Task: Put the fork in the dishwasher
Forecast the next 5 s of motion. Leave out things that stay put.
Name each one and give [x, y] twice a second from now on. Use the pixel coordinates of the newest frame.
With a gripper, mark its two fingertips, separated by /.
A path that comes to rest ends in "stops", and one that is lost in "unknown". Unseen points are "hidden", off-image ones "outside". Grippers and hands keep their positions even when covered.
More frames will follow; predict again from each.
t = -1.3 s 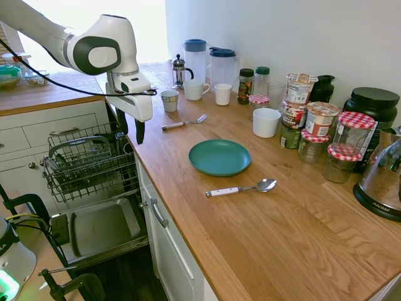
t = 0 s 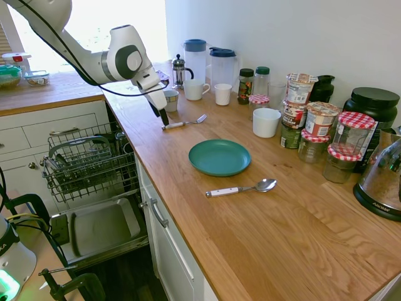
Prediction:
white-handled fork: [184, 124] [184, 124] [184, 124] [185, 124] [185, 124] [186, 122] [180, 113] [159, 101] [120, 103] [90, 113] [83, 123]
gripper: [168, 123]/[160, 115] [178, 126]/[171, 118] [177, 128]/[171, 120] [177, 128]/[172, 121] [178, 127]/[175, 123] [180, 125]/[179, 124] [177, 110]/[177, 109] [156, 91]/[155, 90] [123, 95]/[122, 94] [87, 101]/[86, 100] [84, 114]/[83, 113]

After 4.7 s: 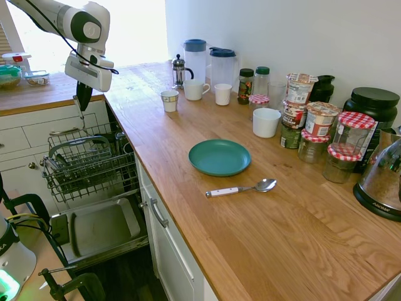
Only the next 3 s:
white-handled fork: [82, 117] [83, 125] [83, 133] [83, 140] [88, 145] [90, 147] [91, 151]
gripper: [83, 108]/[82, 107] [85, 117]/[83, 116] [84, 125]/[83, 125] [86, 133]/[84, 132] [89, 138]/[88, 138] [92, 139]/[91, 139] [94, 139]/[93, 138]

